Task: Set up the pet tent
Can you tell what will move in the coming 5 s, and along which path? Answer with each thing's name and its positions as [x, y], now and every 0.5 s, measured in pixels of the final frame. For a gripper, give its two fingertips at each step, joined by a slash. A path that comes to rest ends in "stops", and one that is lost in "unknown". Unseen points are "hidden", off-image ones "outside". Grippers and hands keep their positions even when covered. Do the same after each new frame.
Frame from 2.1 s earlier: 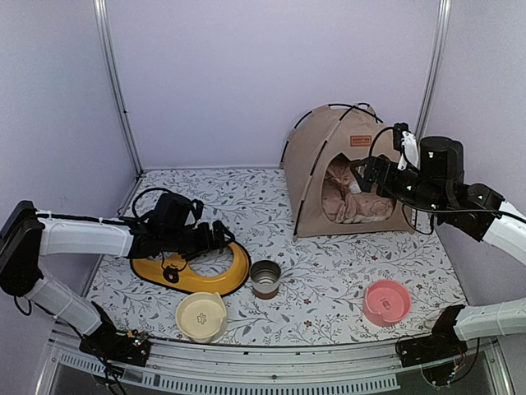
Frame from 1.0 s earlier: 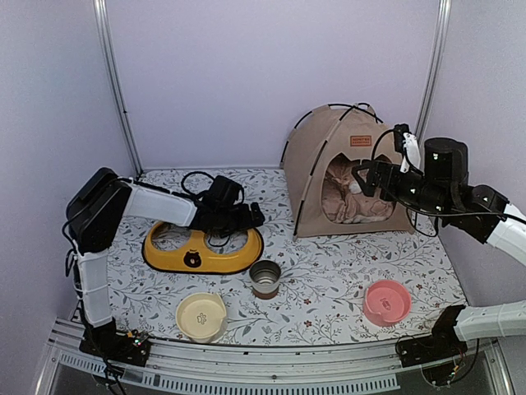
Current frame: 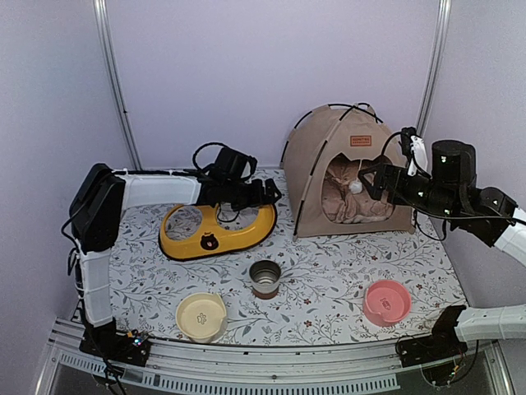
robot's left gripper: [254, 202]/[280, 196] [245, 190]/[271, 185] [260, 215]/[284, 211] [256, 217]/[282, 215] [260, 214]/[286, 213] [245, 198]/[272, 196] [201, 241]/[229, 239] [197, 256]/[224, 253] [205, 246]/[232, 243] [179, 271]/[204, 270] [175, 309]/[195, 309]
robot's right gripper: [359, 174]/[388, 179] [352, 176]/[381, 181] [354, 177]/[382, 182] [352, 179]/[380, 185] [346, 183]/[375, 188] [345, 184]/[373, 188] [334, 192]/[363, 193] [331, 194]/[360, 195] [334, 190]/[363, 191] [332, 193]/[361, 193] [331, 195]/[360, 195]

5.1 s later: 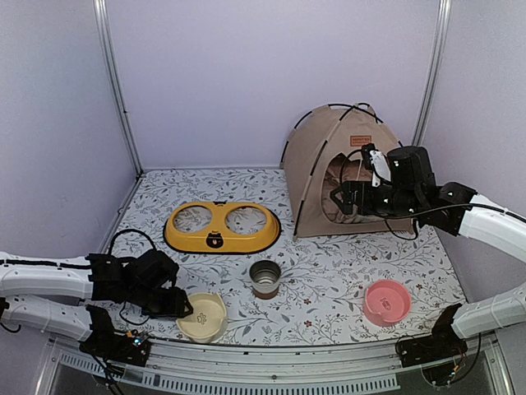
cream pet bowl: [201, 317] [209, 312] [203, 278] [194, 222] [218, 209] [246, 210] [247, 213] [247, 216] stops
robot's left gripper: [176, 312]/[192, 312] [190, 312]/[191, 312] [183, 282]/[185, 282] [175, 223]/[176, 222] [197, 206]/[198, 206] [232, 207]/[233, 207] [229, 209]/[230, 209] [226, 209]/[233, 211] [224, 204]/[236, 206] [240, 203]/[252, 205] [246, 214]/[257, 216]
robot's right gripper: [331, 195]/[360, 194] [332, 195]/[362, 194] [334, 193]/[363, 192] [336, 196]/[365, 195] [340, 195]/[368, 194] [339, 195]/[367, 194] [341, 194]/[369, 194] [340, 195]/[368, 195] [339, 199]/[367, 199] [339, 203]/[367, 204] [342, 209]/[370, 210]

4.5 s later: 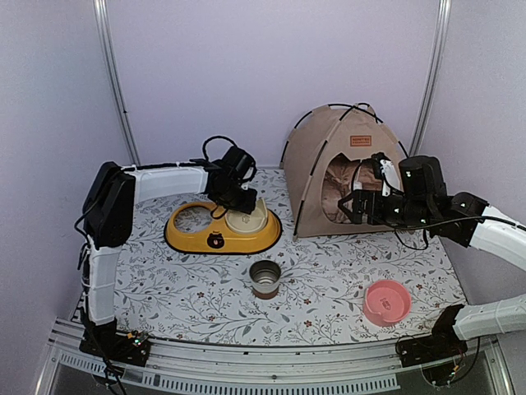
pink pet bowl: [387, 302] [387, 302] [387, 302] [387, 302] [382, 301] [352, 285] [334, 280] [322, 277] [322, 277] [321, 279] [306, 254]
robot's left gripper: [242, 205]/[253, 208] [246, 214]/[257, 216] [244, 191]/[258, 193] [224, 184]/[241, 186] [207, 195]/[224, 196] [211, 199]/[227, 200] [237, 208]/[252, 210] [281, 228]/[297, 234] [304, 259]/[314, 265] [307, 266]/[308, 266] [312, 246]/[313, 246]
robot's right gripper: [339, 204]/[367, 204] [342, 210]/[370, 211] [346, 244]/[375, 247] [357, 277]/[383, 284] [356, 293]/[368, 296] [316, 277]/[320, 277] [291, 269]/[310, 266] [329, 222]/[357, 225] [355, 197]/[385, 204] stops

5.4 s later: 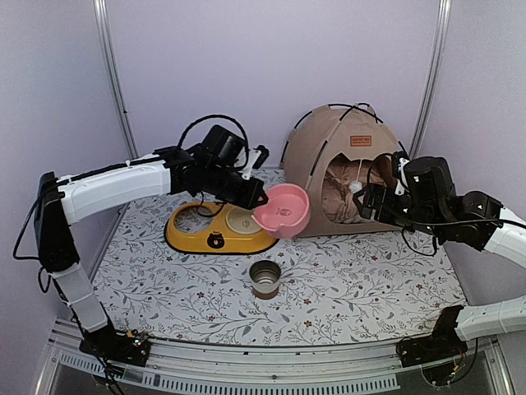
pink pet bowl: [282, 211] [191, 210] [183, 211] [187, 209] [191, 211] [192, 215] stops
robot's left gripper: [263, 200]/[264, 200] [173, 208]/[174, 208] [165, 211]/[167, 211] [170, 209]/[171, 209] [173, 210]/[174, 210] [175, 212]/[177, 212] [172, 209]/[181, 207] [168, 196]/[182, 193] [160, 201]/[178, 196] [154, 199]/[178, 193] [142, 198]/[167, 190]
robot's right gripper: [354, 197]/[384, 205] [350, 201]/[380, 207] [347, 203]/[378, 208] [347, 203]/[378, 208] [347, 203]/[378, 208] [348, 201]/[379, 207] [349, 200]/[380, 207] [344, 201]/[376, 208] [358, 201]/[387, 211] [387, 192]/[413, 203] [412, 201]/[437, 210]

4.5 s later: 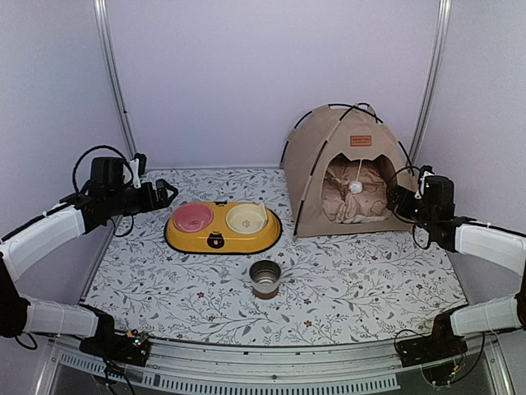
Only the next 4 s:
robot's left gripper: [153, 199]/[178, 193] [141, 198]/[166, 190] [135, 206]/[159, 199] [119, 216]/[146, 211] [119, 211]/[147, 210] [118, 204]/[146, 204] stops
robot's right gripper: [390, 192]/[416, 203] [412, 202]/[437, 211] [404, 203]/[431, 206] stops

